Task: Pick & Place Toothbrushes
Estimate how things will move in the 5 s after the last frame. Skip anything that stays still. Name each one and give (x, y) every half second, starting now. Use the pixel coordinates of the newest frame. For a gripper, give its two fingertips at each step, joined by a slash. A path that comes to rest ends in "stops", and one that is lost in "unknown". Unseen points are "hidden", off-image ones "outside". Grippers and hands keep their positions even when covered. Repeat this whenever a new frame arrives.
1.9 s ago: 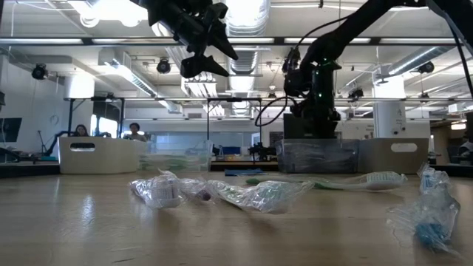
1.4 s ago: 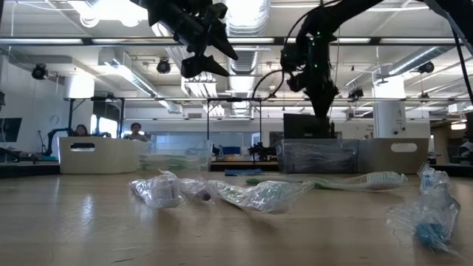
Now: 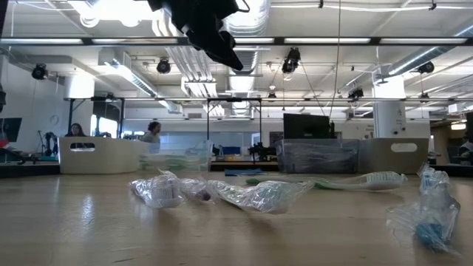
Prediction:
wrapped green toothbrush: (327, 182) (327, 182) (327, 182) (327, 182) (326, 182) (313, 175) (285, 158) (253, 72) (205, 75) (181, 113) (176, 129)
robot's left gripper: (240, 67)/(232, 59) (257, 89)/(240, 86) (282, 151)/(266, 155) (282, 174)/(266, 180) (276, 185)/(266, 188) (273, 186)/(271, 187) (250, 157)/(248, 157) (232, 79)/(233, 79) (185, 76)/(186, 76) (163, 112)/(164, 112) (164, 128)/(165, 128)

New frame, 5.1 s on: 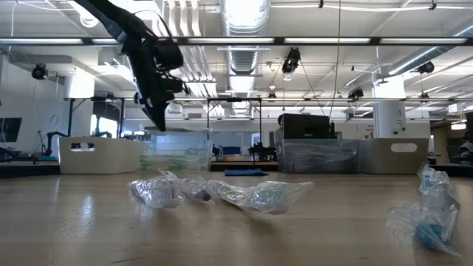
wrapped green toothbrush: (176, 131) (172, 149) (172, 151) stops
robot's left gripper: (162, 130)/(163, 130) (158, 147)/(159, 148) (159, 154)/(159, 155) (160, 148)/(162, 150) (164, 126)/(166, 127) (187, 78)/(190, 76) (214, 26)/(215, 22) outside outside outside outside

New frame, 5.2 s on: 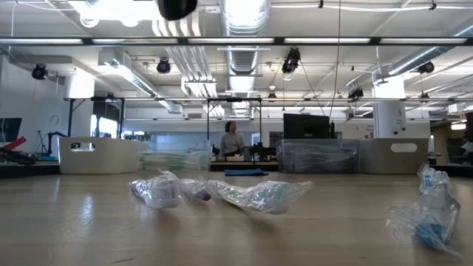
wrapped blue toothbrush: (432, 210) (432, 210) (432, 210) (423, 200) (406, 185) (390, 169) hidden hidden hidden hidden hidden
robot's right gripper: outside (428, 1)/(427, 2) (465, 59)/(418, 72) outside/(415, 141) (472, 197)/(431, 193) (458, 197)/(446, 196) (377, 78)/(368, 78) outside outside outside outside

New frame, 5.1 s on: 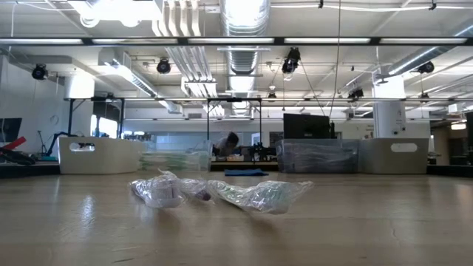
wrapped blue toothbrush: hidden hidden (123, 50) (115, 70) (107, 95) (102, 113) (99, 134) hidden hidden hidden hidden
robot's left gripper: outside outside (158, 35)/(159, 32) (110, 77)/(111, 76) (91, 103)/(92, 104) (96, 115)/(97, 116) (92, 136)/(93, 137) (92, 147)/(93, 148) (95, 151)/(97, 153) (89, 147)/(94, 153) (95, 128)/(102, 132)
robot's right gripper: outside outside outside outside (364, 0)/outside (366, 8)/(368, 5) (370, 6)/(371, 4) stops

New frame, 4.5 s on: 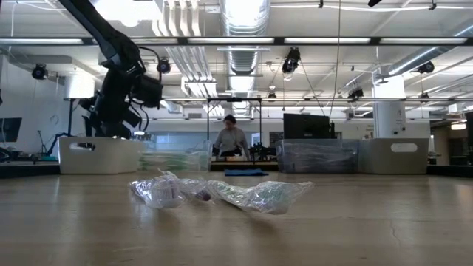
wrapped purple toothbrush: (156, 191) (156, 191) (156, 191) (156, 191) (156, 191) (156, 191) (156, 191) (156, 191) (158, 191) (168, 140) (178, 90)
robot's left gripper: (89, 147)/(94, 153) (95, 128)/(102, 132) (149, 91)/(158, 87) (182, 50)/(169, 42) (186, 54)/(164, 50) (183, 91)/(156, 90) (164, 119)/(135, 121) (160, 150)/(132, 152) (153, 185)/(123, 188) (143, 193)/(124, 195) (129, 191)/(119, 192)

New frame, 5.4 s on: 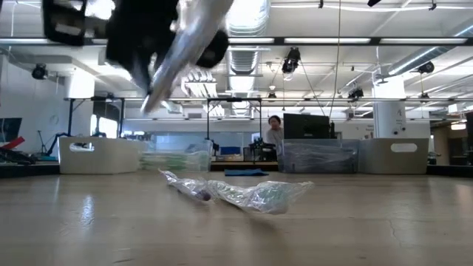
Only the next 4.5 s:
wrapped purple toothbrush: (186, 49) (270, 13) (276, 8) (278, 3) (277, 1) hidden hidden hidden hidden (297, 3)
robot's left gripper: (158, 101)/(148, 100) (272, 11)/(269, 8) (291, 2)/outside outside outside outside outside outside outside (271, 1)/outside
robot's right gripper: (370, 5)/(370, 4) (371, 7)/(371, 6) (372, 7)/(371, 7) outside outside outside outside outside outside outside

